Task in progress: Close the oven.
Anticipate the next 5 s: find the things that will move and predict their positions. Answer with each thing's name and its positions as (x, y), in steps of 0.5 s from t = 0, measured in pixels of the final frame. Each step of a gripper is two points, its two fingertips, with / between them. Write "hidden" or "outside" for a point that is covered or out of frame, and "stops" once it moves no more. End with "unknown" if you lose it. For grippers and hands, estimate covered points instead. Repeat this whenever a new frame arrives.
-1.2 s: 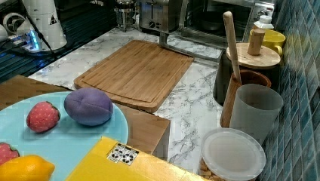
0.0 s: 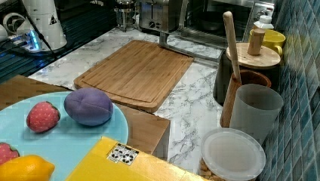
toaster oven glass door: (197, 47) (197, 47) (197, 47) (197, 47) (197, 47) (197, 47) (197, 47) (198, 45) (203, 34) (209, 24) (215, 18)
black robot gripper: outside outside (177, 45)/(169, 41) (180, 45)/(172, 42) (184, 46)/(175, 43) (186, 48)/(177, 45) (188, 49)/(178, 47) (191, 47)/(182, 45) (200, 29)/(192, 26) (208, 11)/(203, 6) outside

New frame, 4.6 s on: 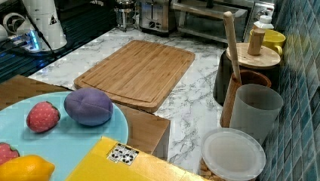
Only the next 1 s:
toaster oven glass door: (210, 22) (215, 18) (215, 18)

